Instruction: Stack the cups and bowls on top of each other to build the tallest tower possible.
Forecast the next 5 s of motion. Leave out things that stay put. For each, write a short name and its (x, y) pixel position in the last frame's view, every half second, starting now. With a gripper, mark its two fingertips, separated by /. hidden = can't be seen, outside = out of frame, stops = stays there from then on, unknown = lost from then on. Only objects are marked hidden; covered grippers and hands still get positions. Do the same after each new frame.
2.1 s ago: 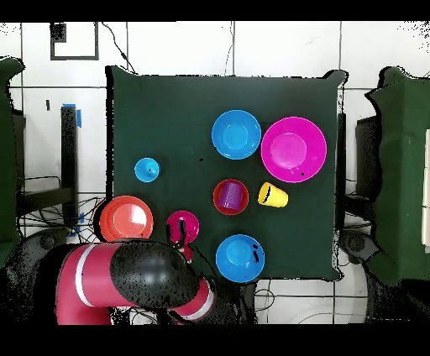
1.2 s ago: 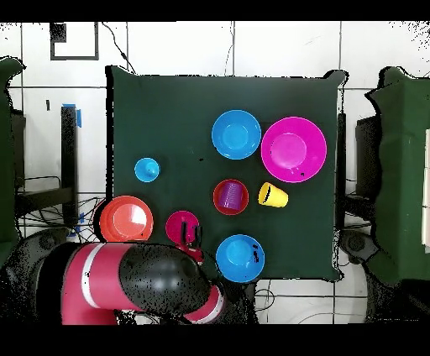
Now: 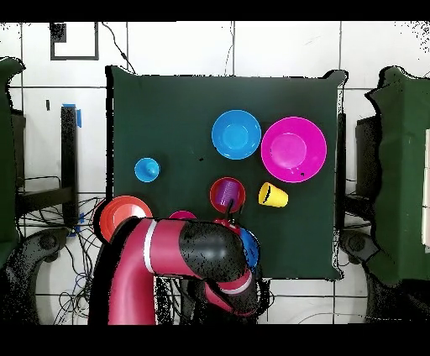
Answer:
blue bowl: (234, 251) (234, 251) (243, 256) (247, 263) stops
gripper: (237, 201)/(243, 205) (235, 201)/(242, 204) (231, 203)/(238, 207) (214, 212)/(223, 215) (202, 220)/(211, 223) (201, 221)/(210, 224) (199, 214)/(208, 217) (199, 209)/(208, 212) (200, 207)/(208, 210) (202, 206)/(210, 209) (201, 203)/(209, 206)

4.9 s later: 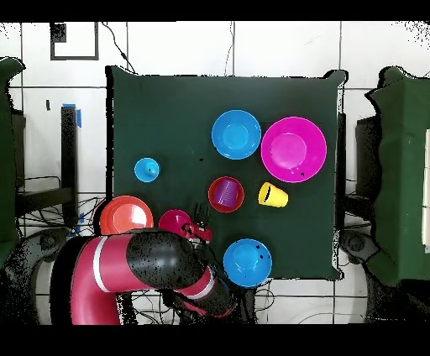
gripper: (201, 203)/(209, 206) (197, 200)/(205, 203) (207, 200)/(214, 203) (212, 200)/(219, 203) (213, 200)/(220, 203) (213, 200)/(220, 202) (211, 198)/(218, 201) (224, 202)/(231, 205) (223, 206)/(229, 209) (221, 214)/(227, 217) (221, 212)/(227, 216)

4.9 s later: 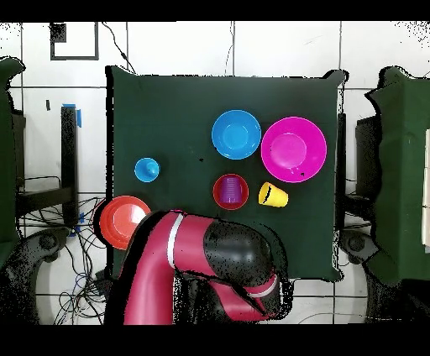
small red bowl: (230, 191) (230, 191) (231, 191) (232, 186) (233, 180) (214, 176) (212, 174) (203, 171) (205, 169) (204, 175) (201, 182)
purple cup: (230, 190) (230, 190) (231, 189) (232, 184) (233, 178) (198, 197) (189, 197) (186, 194) (187, 193) (181, 195) (171, 193)
gripper: (221, 213)/(227, 216) (222, 211)/(228, 214) (222, 208)/(228, 211) (225, 200)/(231, 204) (224, 192)/(229, 194) (227, 186)/(227, 186) (221, 185)/(221, 185) (212, 184)/(212, 184) (215, 179)/(215, 179) (213, 182)/(213, 182) (210, 194)/(210, 194)

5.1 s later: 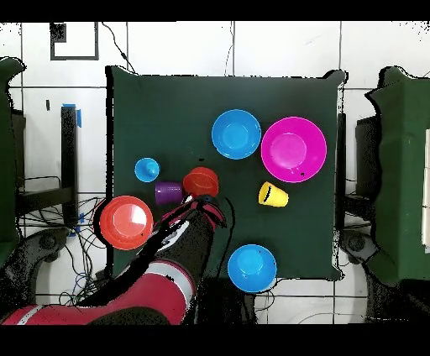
small red bowl: (201, 183) (209, 184) (210, 189) (210, 187) (211, 188) (210, 191) (208, 190) (200, 186) (187, 180) (182, 179) (181, 178)
purple cup: (169, 193) (169, 189) (168, 188) (168, 188) (168, 188) hidden hidden hidden (153, 196) stops
gripper: (211, 196)/(211, 196) (220, 199)/(220, 199) (220, 204)/(220, 204) (213, 196)/(221, 204) (215, 200)/(222, 209) (206, 206)/(212, 215) (197, 189)/(203, 198) (197, 182)/(202, 191) (174, 180)/(180, 190) (166, 179)/(174, 189) (165, 162)/(175, 171)

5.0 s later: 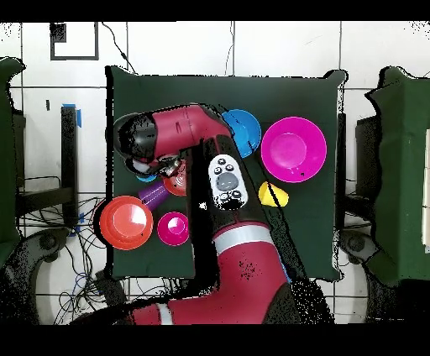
purple cup: (153, 196) (154, 196) (157, 199) (163, 206) (163, 206) (163, 206) (163, 206) (163, 206) hidden hidden hidden
blue cup: (147, 170) (146, 172) (142, 185) (142, 198) (140, 195) (140, 195) (140, 195) (140, 195) hidden (140, 195) (140, 195)
gripper: (166, 168)/(176, 177) (154, 143)/(164, 151) (136, 152)/(146, 160) (124, 176)/(134, 184) (112, 172)/(123, 179) (105, 160)/(117, 168) (119, 158)/(132, 166) (127, 182)/(140, 189) (98, 195)/(111, 201) (83, 198)/(97, 202) (108, 190)/(121, 196)

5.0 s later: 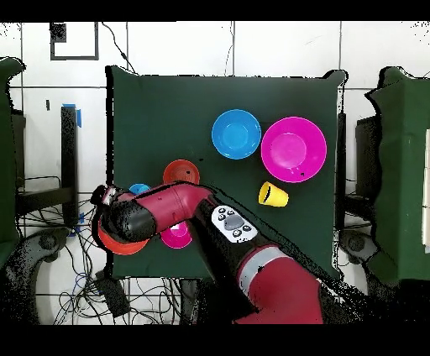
small red bowl: (181, 177) (181, 177) (181, 177) (181, 177) (181, 177) (182, 177) (186, 176) (192, 174) stops
purple cup: hidden hidden hidden (166, 205) (172, 207) (174, 207) hidden hidden (190, 206) stops
blue cup: (140, 195) (141, 195) (142, 196) (144, 198) (146, 201) (150, 198) (158, 192) (169, 187) hidden (166, 195) (170, 203)
large orange-red bowl: (124, 228) (124, 228) (124, 228) (122, 230) (118, 236) stops
gripper: (113, 189)/(126, 195) (121, 189)/(133, 195) (125, 194)/(138, 200) (131, 202)/(142, 207) (129, 204)/(140, 208) (137, 204)/(137, 204) (151, 196)/(151, 196) (159, 194)/(159, 194) (152, 185)/(152, 185) (154, 191)/(154, 191) (167, 198)/(167, 198)

